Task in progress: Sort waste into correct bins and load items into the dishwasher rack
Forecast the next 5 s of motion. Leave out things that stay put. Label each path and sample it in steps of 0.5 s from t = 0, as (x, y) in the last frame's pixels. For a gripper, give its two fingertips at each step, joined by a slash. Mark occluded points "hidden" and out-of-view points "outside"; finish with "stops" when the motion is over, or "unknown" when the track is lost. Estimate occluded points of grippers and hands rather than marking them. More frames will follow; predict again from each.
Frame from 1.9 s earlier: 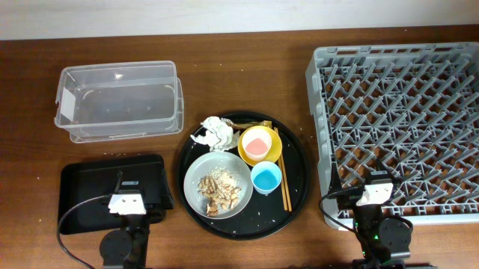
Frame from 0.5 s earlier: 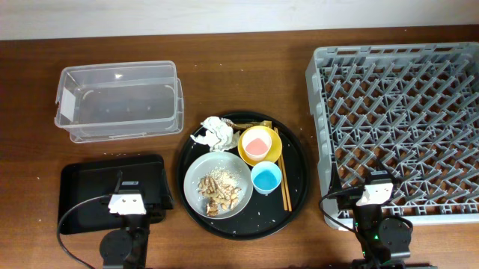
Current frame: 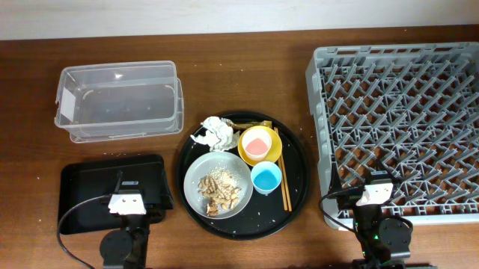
robot's left gripper: (121, 172)/(162, 170) (121, 172)/(162, 170) (173, 172)/(205, 194) (176, 170)/(205, 195) (183, 140)/(210, 163) (176, 111)/(217, 117) (185, 99)/(226, 102) (202, 105)/(221, 106) (210, 119)/(228, 118) (214, 128)/(231, 124) (224, 129)/(224, 129)

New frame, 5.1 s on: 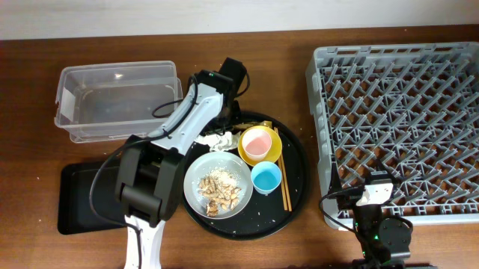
large crumpled white napkin: (222, 135) (222, 127) (180, 105) (166, 106) (152, 108) (138, 110) stops
robot's left gripper: (224, 129)/(224, 129) (223, 109)/(223, 109) (171, 90)/(171, 90) (107, 103)/(133, 77) (133, 101)/(165, 85) (182, 120)/(218, 110) (192, 133)/(227, 122) (196, 146)/(220, 137) (200, 145)/(216, 138) (203, 142)/(204, 142) (179, 98)/(179, 98)

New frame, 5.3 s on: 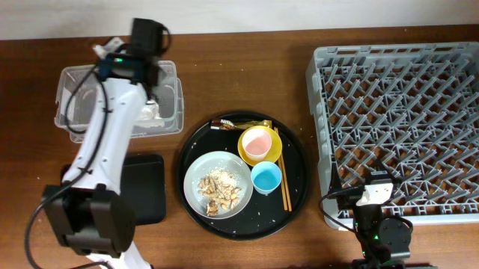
gold and brown wrapper: (241, 124) (241, 124) (241, 124) (241, 124) (241, 124) (241, 124) (241, 124) (242, 124) (243, 125) (242, 124) (243, 108)
robot's left gripper: (133, 84)/(135, 82) (98, 101)/(121, 74) (108, 98)/(137, 73) (178, 102)/(199, 84) (201, 113)/(217, 90) (214, 129)/(228, 109) (226, 137)/(239, 119) (224, 134)/(237, 117) (225, 138)/(235, 125) (229, 132)/(229, 132) (226, 112)/(226, 112)

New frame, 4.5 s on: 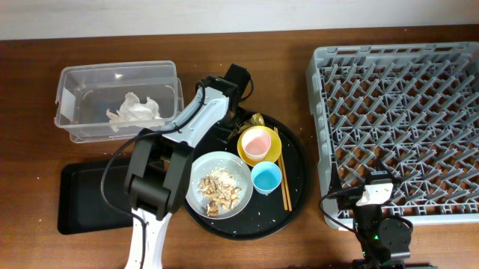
gold and brown wrapper: (242, 124) (243, 108) (183, 87) (135, 90) (122, 113) stops
robot's left gripper: (229, 132)/(229, 132) (226, 112)/(226, 112) (153, 74)/(153, 74) (107, 89)/(110, 84) (104, 104)/(120, 82) (94, 123)/(119, 88) (81, 138)/(108, 102) stops
robot's right gripper: (334, 164)/(374, 160) (334, 164)/(374, 160) (334, 164)/(374, 160) (334, 164)/(374, 160) (334, 164)/(374, 160) (334, 164)/(374, 160) (334, 164)/(374, 160) (334, 164)/(374, 160) (334, 164)/(374, 160) (307, 181)/(333, 160) (309, 174)/(333, 155)

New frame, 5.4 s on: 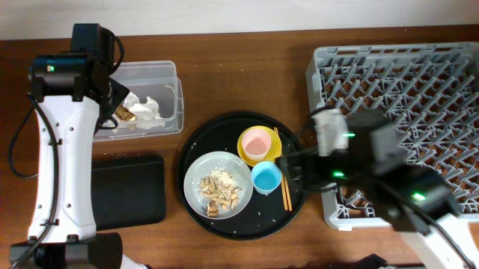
blue cup: (266, 178) (266, 178) (266, 178) (266, 178) (266, 177) (292, 154) (336, 116) (368, 90) (352, 110) (371, 119) (371, 118)
robot's right gripper: (280, 160)/(314, 147) (237, 189)/(272, 171) (241, 194)/(262, 184) (244, 187)/(254, 182) (255, 183)/(256, 183) (264, 166)/(264, 166) (339, 103)/(339, 103) (375, 85)/(376, 85) (365, 103)/(365, 103) (388, 113)/(388, 113) (382, 117)/(382, 117)

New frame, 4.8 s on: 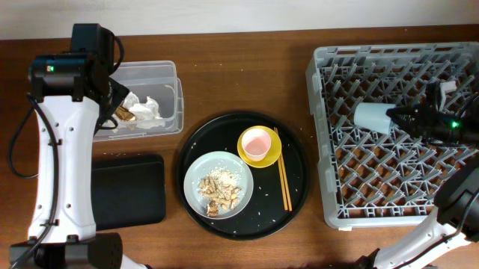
blue cup: (374, 117) (367, 120) (375, 122) (381, 129) (383, 140) (383, 140) (383, 140) (383, 140) (383, 140) hidden (383, 140)
pink cup: (256, 143) (256, 143) (256, 143) (256, 143) (256, 143) (256, 143) (256, 143) (256, 143) (256, 142) (301, 84) (443, 84)
robot's right gripper: (387, 112)/(387, 112) (382, 115)/(382, 115) (395, 119)/(395, 119) (406, 129)/(406, 131) (437, 125)/(440, 129) (308, 115)/(322, 115) (237, 151)/(248, 146) (239, 150)/(246, 147) (244, 143)/(244, 143) (289, 77)/(290, 77) (442, 71)/(442, 71)

